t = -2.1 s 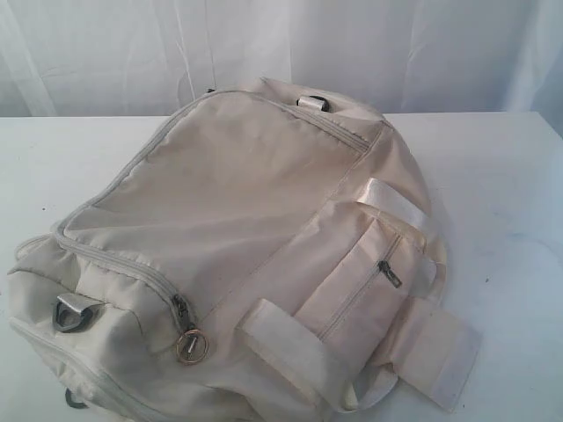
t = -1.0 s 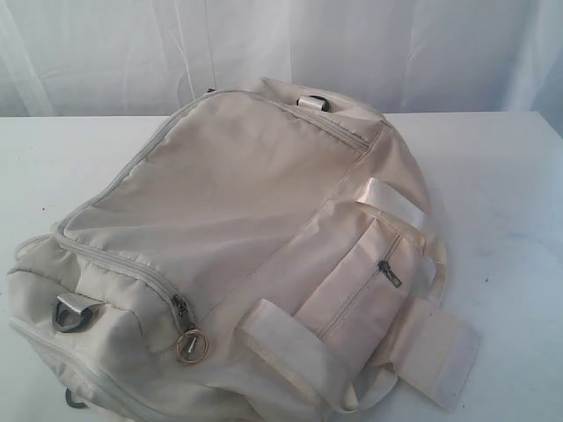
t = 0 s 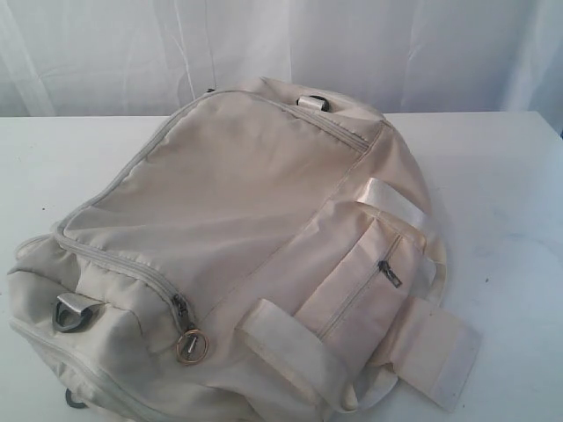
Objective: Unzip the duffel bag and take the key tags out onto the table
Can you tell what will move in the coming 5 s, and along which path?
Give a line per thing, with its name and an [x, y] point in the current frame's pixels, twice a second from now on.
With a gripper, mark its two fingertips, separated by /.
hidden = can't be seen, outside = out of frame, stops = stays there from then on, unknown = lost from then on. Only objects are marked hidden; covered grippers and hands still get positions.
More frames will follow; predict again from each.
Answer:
robot's left gripper: outside outside [107, 217]/[109, 219] [112, 216]/[113, 218] [112, 215]/[114, 217] [114, 212]/[116, 214] [127, 202]/[127, 206] [187, 275]/[191, 344] [208, 250]/[223, 307] [219, 258]/[234, 304] [220, 252]/[232, 286]
robot's right gripper: outside outside [501, 258]/[501, 258] [316, 288]/[327, 279] [243, 342]/[279, 292] [261, 310]/[262, 309] [288, 270]/[289, 270] stops

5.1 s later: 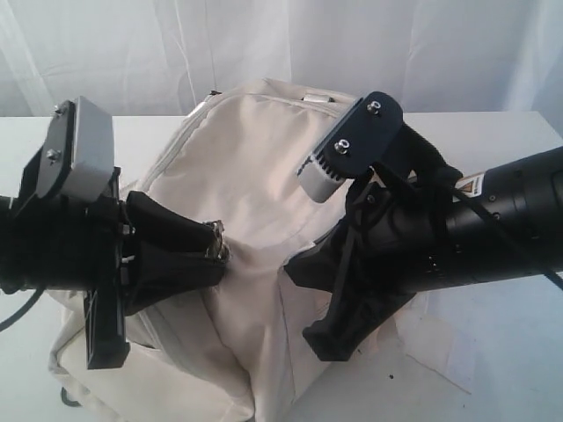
beige duffel bag: [246, 253] [241, 253] [241, 253] [246, 253] [254, 253] [259, 253] [262, 254] [263, 256] stops
robot's left gripper: [216, 242]/[228, 278] [171, 186]/[193, 217] [160, 182]/[184, 209] [142, 191]/[166, 215] [141, 206]/[162, 235] [141, 219]/[146, 227] [141, 234]/[145, 242] [143, 224]/[148, 232] [176, 256]/[178, 258] [222, 266]/[224, 267] [211, 320]/[245, 325]
robot's right gripper: [289, 270]/[290, 269] [289, 270]/[290, 269] [295, 277]/[296, 277] [346, 291]/[347, 291] [375, 291]/[375, 290] [433, 269]/[433, 269] [407, 289]/[443, 260] [262, 292]/[300, 264] [262, 368]/[299, 339] [264, 382]/[298, 347] outside/[349, 395]

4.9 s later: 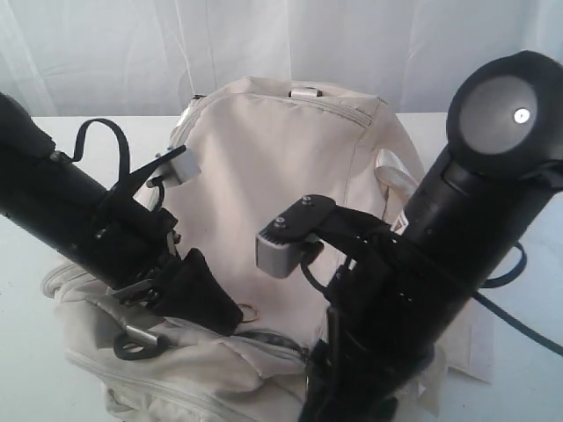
beige duffel bag: [264, 260] [263, 261] [263, 261] [263, 260] [263, 260] [263, 260] [263, 260] [267, 260] [279, 260] [287, 262] [295, 263]
robot's left gripper: [211, 319]/[243, 325] [220, 329]/[257, 329] [258, 330]/[266, 331] [258, 249]/[265, 253] [237, 245]/[243, 250] [216, 253]/[222, 259] [201, 251]/[207, 259] [183, 255]/[188, 263] [149, 258]/[152, 262] [137, 252]/[139, 256] [137, 248]/[140, 252]
robot's right gripper: outside/[326, 386] [374, 411]/[399, 364] [375, 399]/[400, 353] [356, 371]/[383, 329] [297, 321]/[329, 286] [251, 314]/[273, 264] [228, 335]/[258, 271] [273, 334]/[276, 328] [328, 347]/[331, 342] [388, 336]/[391, 332] [397, 291]/[421, 268]

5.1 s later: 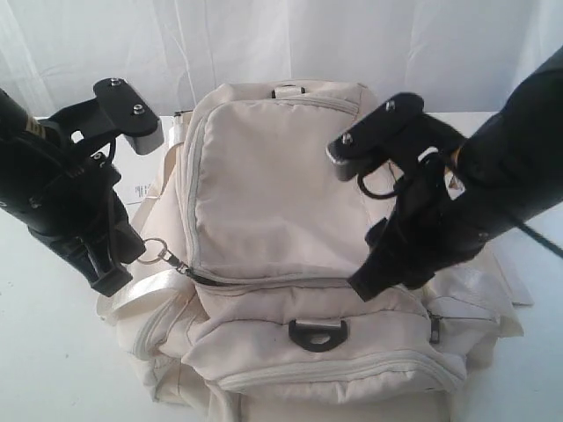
beige duffel bag: [296, 264] [296, 264] [296, 264] [298, 269] [305, 277] [317, 281] [329, 285] [336, 282] stops
robot's left gripper: [137, 248]/[140, 252] [134, 239]/[137, 242] [130, 220]/[133, 224] [135, 234]/[138, 237] [138, 228]/[141, 231] [139, 222]/[142, 226] [139, 220]/[142, 223] [139, 222]/[142, 225] [141, 203]/[145, 207] [156, 175]/[159, 178] [142, 167]/[145, 171]
robot's right gripper: [379, 276]/[413, 245] [214, 280]/[246, 231] [200, 310]/[218, 278] [222, 352]/[225, 347] [301, 419]/[303, 414] outside [464, 364]/[466, 360] [443, 303]/[446, 299] [417, 287]/[430, 275] [291, 268]/[309, 238] [249, 250]/[273, 193]

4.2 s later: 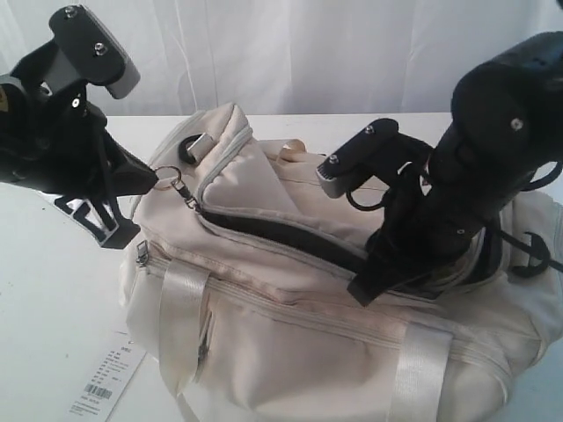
beige duffel bag: [337, 282] [337, 283] [337, 284] [337, 285] [336, 288] [335, 291] [334, 293] [333, 294] stops
robot's left gripper: [150, 178]/[153, 182] [153, 181]/[156, 184] [136, 161]/[139, 164] [136, 161]/[139, 165] [135, 163]/[138, 167] [140, 186]/[143, 189] [144, 197]/[147, 201] [200, 157]/[203, 159] [191, 109]/[194, 111] [184, 103]/[187, 104] [145, 90]/[189, 114]
robot's right gripper: [378, 287]/[402, 263] [262, 268]/[282, 220] [225, 237]/[255, 183] [189, 252]/[220, 200] [199, 239]/[202, 235] [210, 296]/[212, 291] [230, 316]/[233, 311] [233, 323]/[236, 318] [231, 313]/[234, 309] [231, 302]/[234, 298] [232, 326]/[235, 322]

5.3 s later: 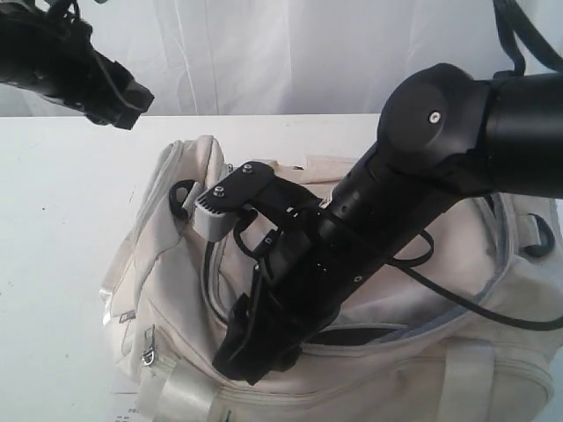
beige duffel bag: [331, 298] [331, 297] [331, 296] [331, 295] [331, 290] [331, 284] stops
robot's left gripper: [113, 75]/[160, 102] [79, 179]/[82, 181] [71, 266]/[74, 268] [94, 263]/[97, 265] [96, 262]/[99, 263] [104, 260]/[107, 262] [113, 259]/[116, 260] [115, 261]/[118, 263] stops
robot's right gripper: [221, 376]/[247, 336] [213, 321]/[249, 251] [275, 268]/[305, 202] [293, 326]/[304, 296] [294, 105]/[295, 104] [317, 121]/[334, 105] [356, 63]/[418, 30] [301, 170]/[303, 170] [431, 162]/[431, 162] [408, 100]/[408, 100] [421, 66]/[421, 66]

